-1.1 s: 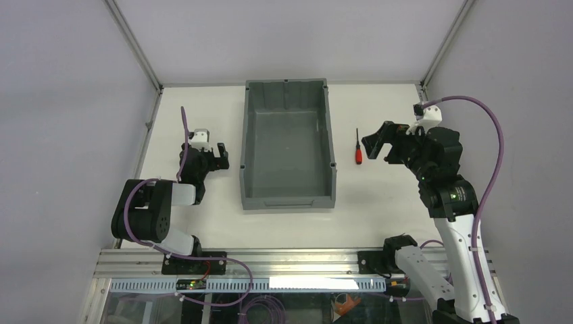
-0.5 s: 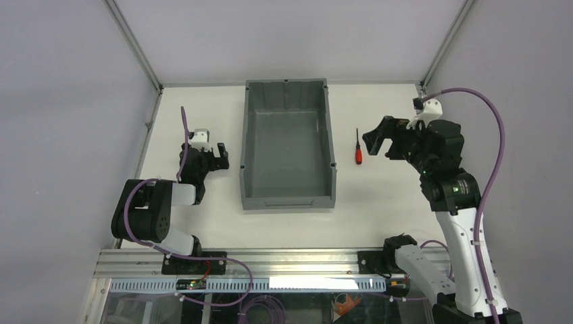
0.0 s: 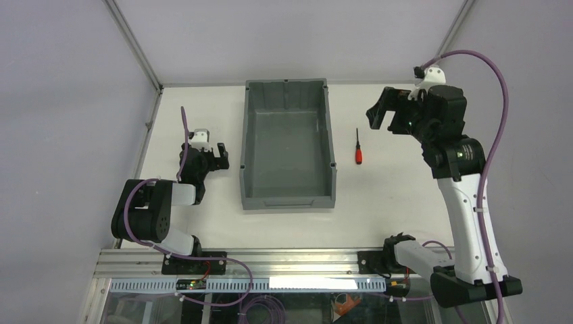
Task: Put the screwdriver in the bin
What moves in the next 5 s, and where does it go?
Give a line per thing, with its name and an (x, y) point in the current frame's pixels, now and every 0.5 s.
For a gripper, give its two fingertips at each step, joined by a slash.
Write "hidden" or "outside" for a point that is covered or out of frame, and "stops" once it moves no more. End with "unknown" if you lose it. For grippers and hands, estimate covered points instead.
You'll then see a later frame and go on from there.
red-handled screwdriver: (358, 148) (358, 148) (358, 148) (358, 148) (359, 148) (360, 148) (364, 139) (369, 114) (361, 99) (335, 98) (306, 114)
right gripper: (373, 127)/(397, 132) (363, 122)/(389, 126) (351, 127)/(379, 130) (349, 146)/(374, 149) (351, 155)/(369, 157) (356, 157)/(365, 158) (359, 150)/(368, 151) (364, 128)/(373, 129) (354, 115)/(364, 117) (329, 116)/(338, 118) (299, 129)/(309, 129)

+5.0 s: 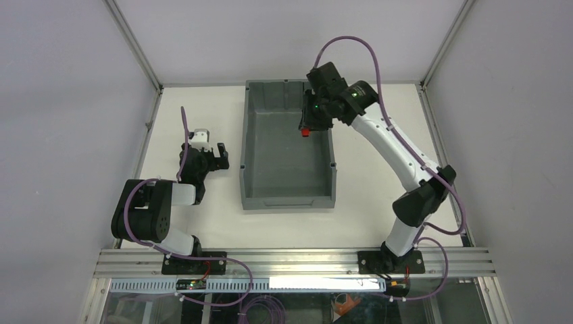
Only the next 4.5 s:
red-handled screwdriver: (306, 113) (292, 128) (289, 141) (287, 147) stops
right gripper: (300, 128)/(310, 129) (288, 141)/(297, 142) (284, 152)/(293, 152) (283, 157)/(293, 157) (281, 156)/(292, 156) (278, 147)/(294, 148) (282, 126)/(301, 128) (305, 123)/(328, 125) (345, 128)/(370, 133) (355, 149)/(378, 154)

